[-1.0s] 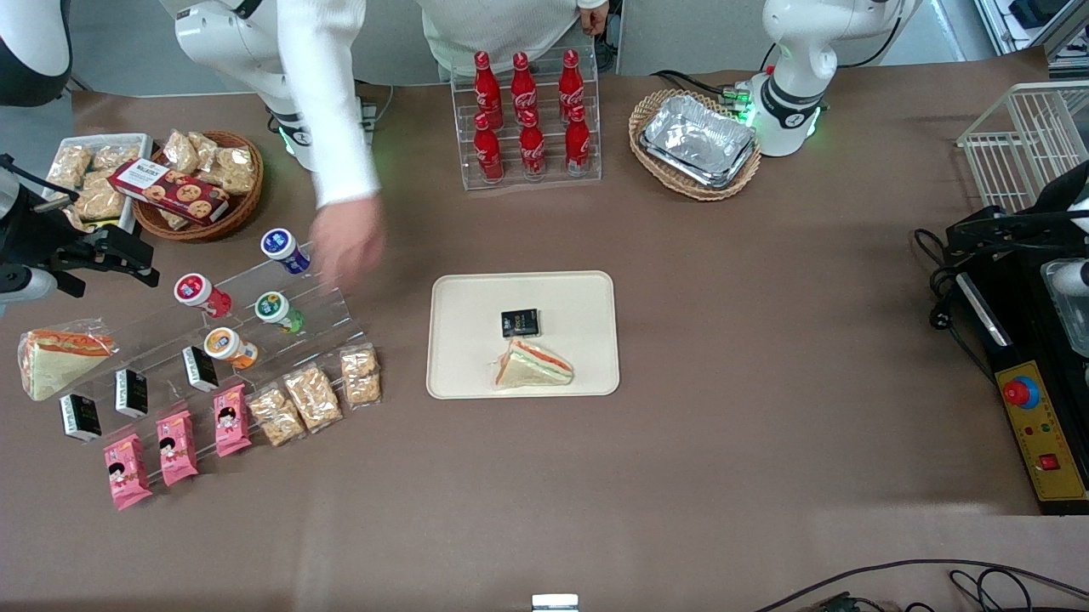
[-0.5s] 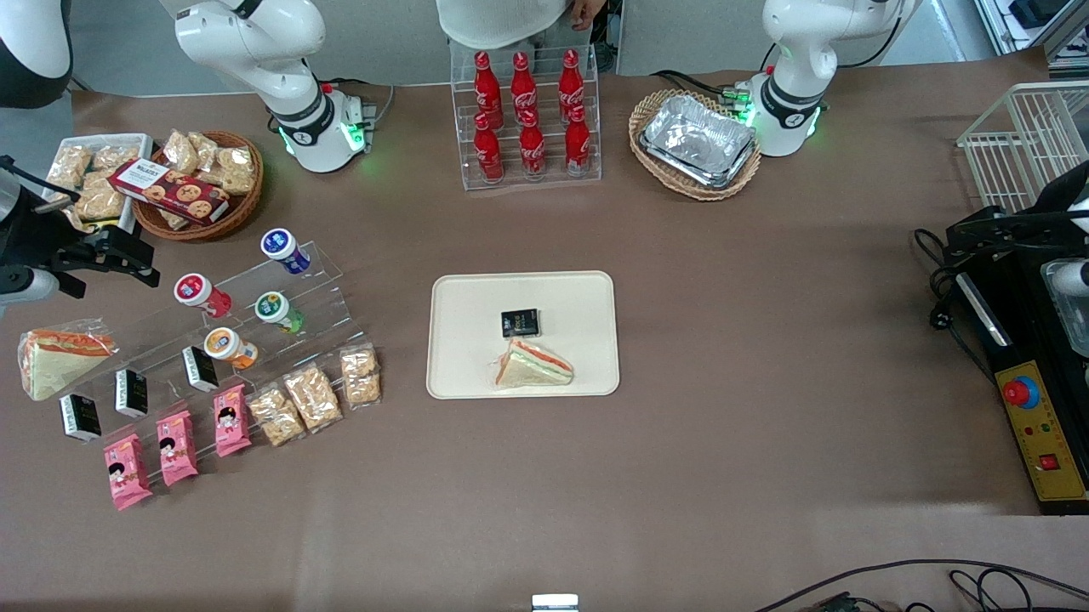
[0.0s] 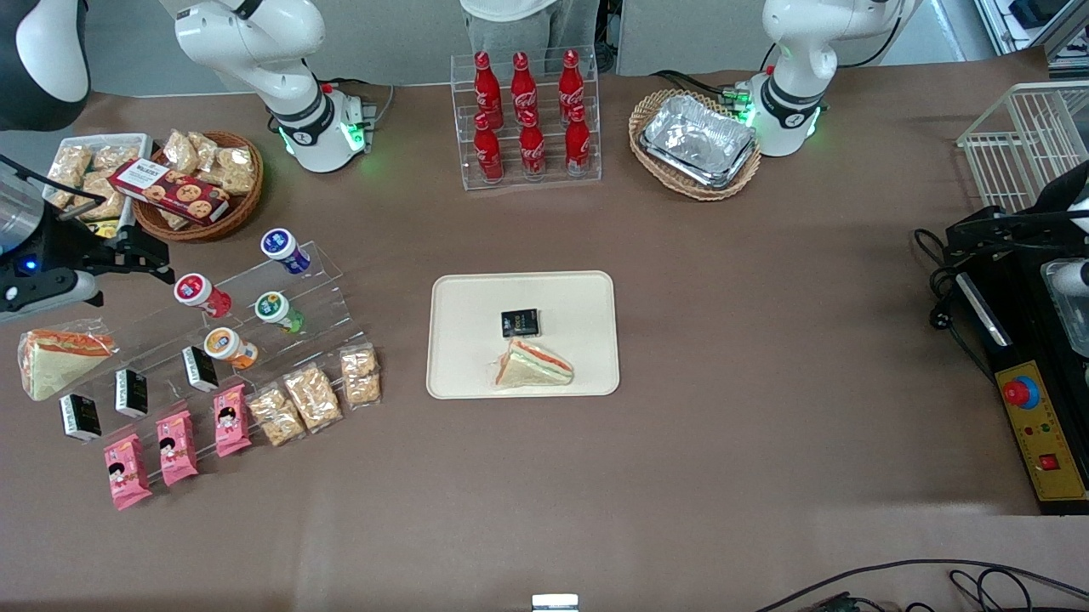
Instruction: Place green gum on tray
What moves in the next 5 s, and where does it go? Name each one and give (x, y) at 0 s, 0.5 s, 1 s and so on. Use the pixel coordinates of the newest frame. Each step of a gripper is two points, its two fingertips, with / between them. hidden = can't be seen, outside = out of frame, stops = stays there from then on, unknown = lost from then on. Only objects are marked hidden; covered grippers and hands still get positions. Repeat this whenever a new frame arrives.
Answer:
green gum bottle: (279, 311) (279, 311) (279, 311) (279, 311) (279, 311) (279, 311) (279, 311) (258, 310) (219, 306) (216, 287) (317, 270)
gripper: (107, 299)/(172, 278) (153, 309)/(210, 290) (209, 322)/(260, 304) (237, 324)/(285, 307) (249, 323)/(295, 306) (256, 322)/(301, 306) (269, 320)/(296, 310) (251, 324)/(280, 314) (194, 309)/(227, 296) (177, 288)/(215, 275) (296, 267)/(332, 263)

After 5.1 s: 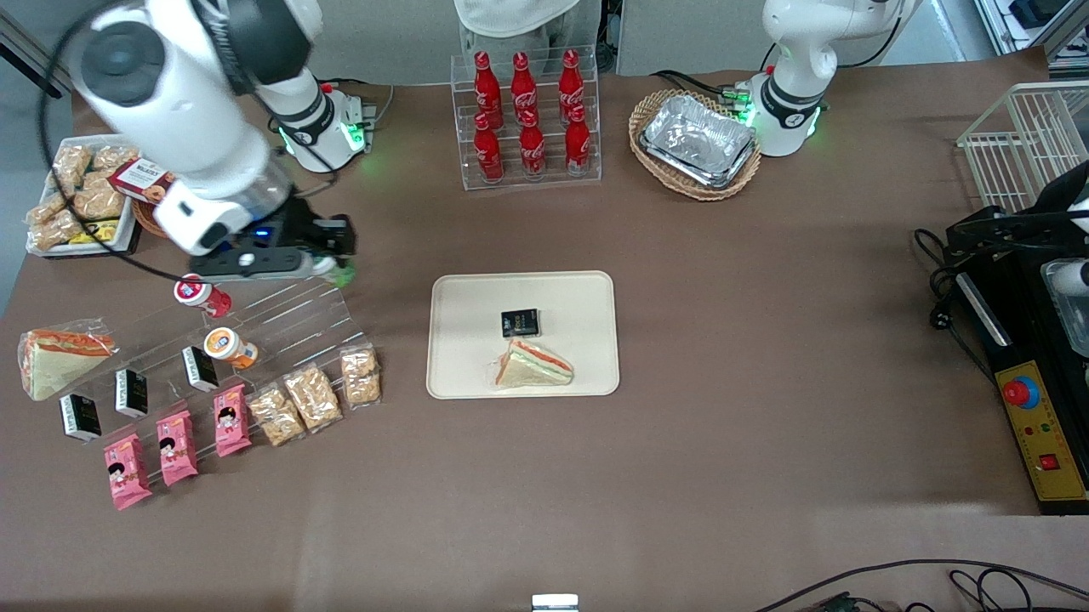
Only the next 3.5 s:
green gum bottle: (330, 269) (431, 286) (454, 296) (466, 299) stops
gripper: (308, 265)/(344, 263) (414, 280)/(446, 283) (438, 295)/(465, 297) (457, 300)/(482, 302) (445, 301)/(485, 304) (435, 289)/(480, 293) (393, 254)/(449, 256) (294, 249)/(359, 244)

